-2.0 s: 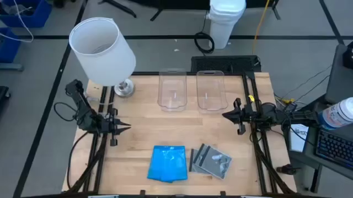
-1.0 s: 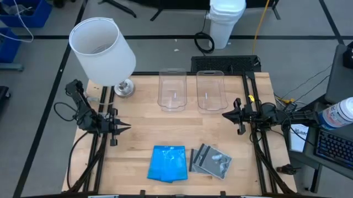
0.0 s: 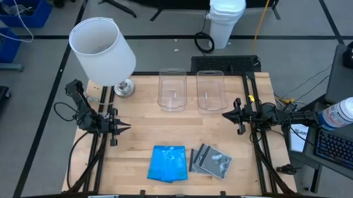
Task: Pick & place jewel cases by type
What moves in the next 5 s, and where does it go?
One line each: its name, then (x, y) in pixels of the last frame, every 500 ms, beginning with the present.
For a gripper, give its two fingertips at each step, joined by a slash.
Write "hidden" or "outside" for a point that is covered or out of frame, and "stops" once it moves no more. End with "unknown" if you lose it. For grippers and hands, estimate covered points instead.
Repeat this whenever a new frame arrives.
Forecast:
robot's left gripper: (131, 126)/(131, 128) (131, 126)/(131, 128) (131, 126)/(131, 128) (131, 126)/(131, 128) (131, 126)/(131, 128) (131, 126)/(131, 128) (131, 126)/(131, 128) (132, 121)/(132, 123) (156, 129)/(156, 131) (192, 151)/(191, 153) (200, 152)/(199, 154)
robot's right gripper: (222, 116)/(222, 116) (222, 116)/(222, 116) (222, 116)/(222, 116) (222, 116)/(222, 116) (222, 116)/(222, 116) (222, 116)/(222, 116) (222, 116)/(222, 116) (222, 115)/(222, 115) (222, 116)/(222, 116) (223, 121)/(223, 121) (225, 124)/(225, 124)

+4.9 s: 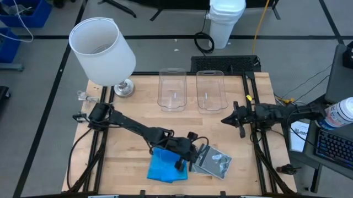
robot's left gripper: (200, 154)/(199, 156) (199, 150)/(198, 152) (201, 157)/(201, 159) (204, 163)/(203, 165) (205, 161)/(204, 163) (206, 159)/(205, 161) (203, 164)/(202, 165) (202, 167)/(201, 169) stops
robot's right gripper: (223, 121)/(223, 121) (232, 140)/(232, 140) (235, 151)/(235, 148) (235, 157)/(237, 153) (233, 157)/(235, 154) (232, 160)/(234, 157) (231, 162)/(232, 159) (230, 161)/(231, 157) stops

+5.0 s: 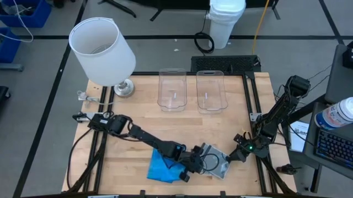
dark CD jewel case: (216, 162) (217, 162) (217, 162) (217, 162) (218, 161) (218, 162) (218, 163) (216, 158) (212, 151) (215, 124) (217, 96)
robot's left gripper: (201, 167)/(200, 169) (203, 165)/(202, 167) (203, 166)/(203, 167) (204, 165)/(203, 167) (205, 165)/(205, 167) (206, 165)/(205, 167) (206, 167)/(205, 169) (196, 169)/(195, 170) (190, 166)/(189, 168) (169, 145)/(168, 147) (161, 136)/(161, 138)
robot's right gripper: (228, 159)/(229, 156) (230, 162)/(231, 158) (231, 163)/(233, 160) (231, 162)/(232, 160) (229, 160)/(229, 159) (229, 160)/(229, 159) (229, 162)/(229, 161) (228, 163)/(228, 162) (226, 158)/(225, 157) (229, 125)/(229, 123) (233, 91)/(233, 90)

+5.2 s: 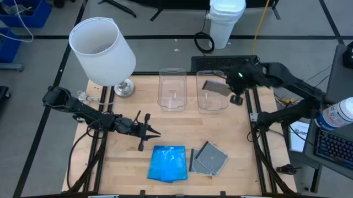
dark CD jewel case: (217, 87) (212, 87) (206, 90) (209, 92) (209, 101) (210, 104) stops
robot's left gripper: (162, 134)/(161, 136) (162, 132)/(161, 134) (161, 131)/(161, 133) (161, 131)/(161, 133) (161, 131)/(161, 133) (161, 131)/(161, 133) (161, 131)/(161, 133) (161, 130)/(161, 132) (162, 128)/(162, 130) (156, 144)/(156, 146) (154, 152)/(153, 154)
robot's right gripper: (228, 86)/(228, 85) (218, 82)/(218, 81) (217, 86)/(216, 85) (220, 88)/(220, 88) (220, 97)/(220, 96) (219, 97)/(218, 96) (218, 94)/(218, 90) (219, 90)/(219, 85) (215, 96)/(215, 94) (197, 143)/(197, 142) (188, 164)/(188, 164)

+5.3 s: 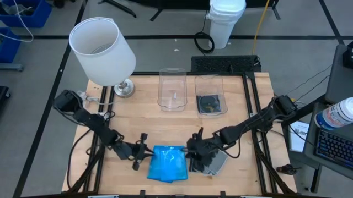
blue plastic sleeve: (174, 163) (174, 163) (174, 163) (174, 163) (174, 163) (174, 163) (174, 163) (177, 163) (178, 164) (178, 159) (176, 146)
blue plastic sleeve: (164, 163) (164, 163) (164, 163) (164, 163) (164, 163) (164, 163) (164, 163) (165, 163) (166, 162) (164, 156) (163, 153)
robot's left gripper: (156, 154)/(155, 156) (161, 165)/(161, 166) (163, 165)/(162, 167) (162, 164)/(162, 166) (162, 164)/(161, 166) (159, 163)/(159, 165) (160, 162)/(159, 164) stops
robot's right gripper: (185, 156)/(185, 156) (186, 155)/(187, 152) (188, 153)/(190, 148) (186, 149)/(189, 146) (183, 151)/(186, 148) (182, 150)/(185, 147) (181, 153)/(184, 150) (181, 154)/(183, 151) (180, 154)/(181, 151) (179, 150)/(179, 150) (181, 139)/(181, 138)

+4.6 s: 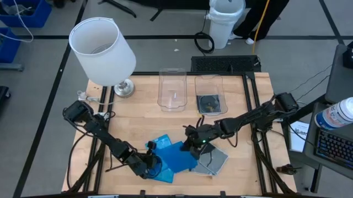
blue plastic sleeve: (178, 157) (175, 143) (177, 92) (173, 85) (172, 89) (170, 91) (169, 95) (169, 95) (172, 96) stops
robot's right gripper: (179, 149)/(179, 148) (181, 134)/(181, 133) (184, 85)/(184, 85) (175, 76)/(176, 76) (175, 80)/(176, 80) (174, 82)/(175, 82) (172, 88)/(174, 87) (172, 89)/(174, 88) (175, 91)/(178, 89) (176, 91)/(180, 89) (178, 94)/(183, 89)

